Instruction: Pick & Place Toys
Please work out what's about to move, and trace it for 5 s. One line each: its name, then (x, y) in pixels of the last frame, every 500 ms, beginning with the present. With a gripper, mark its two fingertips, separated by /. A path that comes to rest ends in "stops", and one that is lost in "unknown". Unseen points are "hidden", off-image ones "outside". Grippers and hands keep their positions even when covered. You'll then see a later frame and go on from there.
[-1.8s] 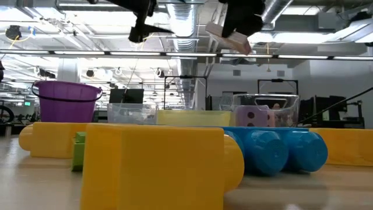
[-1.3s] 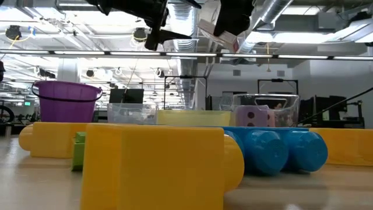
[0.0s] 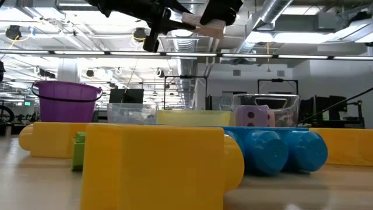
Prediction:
pale pink rectangular box: (203, 25) (202, 26) (186, 46) (151, 56) (134, 68) (136, 80) (127, 91) (125, 98) (124, 104) (124, 105) (124, 110)
robot's left gripper: (195, 28)/(197, 22) (194, 28)/(196, 23) (179, 46)/(182, 41) (141, 49)/(144, 45) (127, 72)/(131, 69) (132, 73)/(135, 72) (122, 88)/(126, 87) (120, 95)/(123, 95) (120, 95)/(124, 95) (121, 96)/(124, 96) (122, 101)/(125, 102)
robot's right gripper: (200, 22)/(202, 34) (197, 16)/(202, 31) (208, 4)/(215, 21) (225, 13)/(234, 27) (231, 12)/(240, 26) (233, 9)/(242, 24) (233, 9)/(242, 24) (233, 9)/(242, 24) (232, 8)/(241, 23) stops

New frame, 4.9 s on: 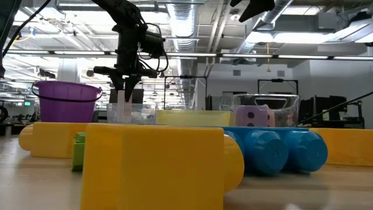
pale pink rectangular box: (124, 110) (123, 110) (122, 110) (121, 113) (121, 115) stops
robot's left gripper: (122, 101)/(125, 102) (122, 101)/(125, 102) (120, 102)/(123, 102) (121, 108)/(124, 108) (118, 107)/(128, 108) (120, 89)/(129, 89) (133, 43)/(139, 38) (142, 10)/(145, 2) outside outside outside
robot's right gripper: (231, 7)/(239, 22) (231, 8)/(239, 22) (231, 12)/(238, 26) (230, 13)/(238, 27) (230, 13)/(238, 27) (228, 10)/(235, 25) (235, 11)/(242, 25) (244, 8)/(254, 25) (247, 7)/(258, 25) outside/(258, 23) outside/(274, 14)

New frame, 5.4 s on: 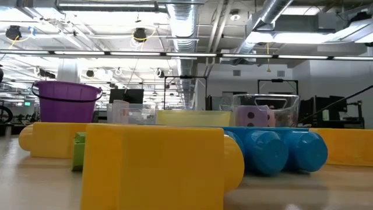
yellow toy block: (347, 146) (347, 146) (347, 146) (347, 146) (347, 146) (347, 146) (347, 146) (348, 145) (355, 138) (351, 132) (295, 109)
robot's right gripper: outside (368, 29)/(368, 48) (332, 111)/(321, 109) (348, 135)/(318, 129) (321, 119)/(300, 122) (341, 149)/(310, 147) (352, 159)/(318, 153) (342, 155)/(326, 152) (344, 148)/(333, 146) (332, 141)/(323, 140) (273, 110)/(271, 111)

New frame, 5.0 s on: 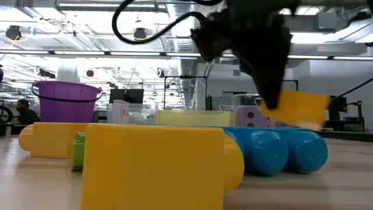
yellow toy block: (295, 109) (234, 82) (200, 72) (200, 80) (200, 88) (201, 96) (201, 104) (202, 111) hidden hidden hidden
robot's left gripper: outside outside outside outside outside (135, 3)/outside (140, 0)/outside stops
robot's right gripper: (273, 110)/(271, 111) (217, 81)/(221, 83) (187, 68)/(192, 71) (187, 73)/(191, 75) (193, 84)/(197, 85) (198, 105)/(202, 106) (195, 108)/(199, 109) (195, 108)/(199, 109) (194, 107)/(201, 109) (189, 105)/(198, 108) (185, 88)/(193, 92)

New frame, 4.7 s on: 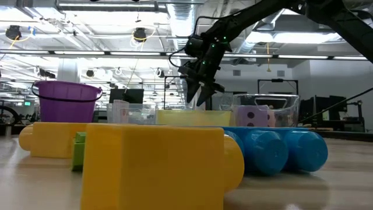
red toy block: hidden hidden hidden hidden hidden hidden hidden hidden hidden (188, 116) (185, 79)
robot's left gripper: (139, 1)/outside (139, 0)/outside outside outside outside outside outside stops
robot's right gripper: (187, 102)/(196, 106) (182, 77)/(191, 83) (181, 67)/(192, 76) (178, 56)/(196, 70) (177, 95)/(202, 105) (188, 135)/(213, 136) (191, 135)/(213, 136) (194, 135)/(210, 136) (194, 134)/(201, 135) (192, 122)/(200, 124) (182, 68)/(188, 72)

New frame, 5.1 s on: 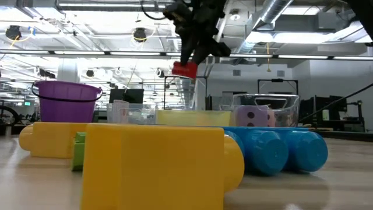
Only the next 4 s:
red toy block: (185, 69) (193, 82) (200, 104) hidden (192, 112) hidden hidden hidden hidden
robot's right gripper: (183, 67)/(189, 71) (190, 81)/(195, 83) (198, 102)/(203, 104) (199, 109)/(204, 111) (187, 113)/(191, 115) (195, 115)/(199, 117) (194, 115)/(200, 116) (191, 105)/(200, 108) (182, 75)/(191, 81)

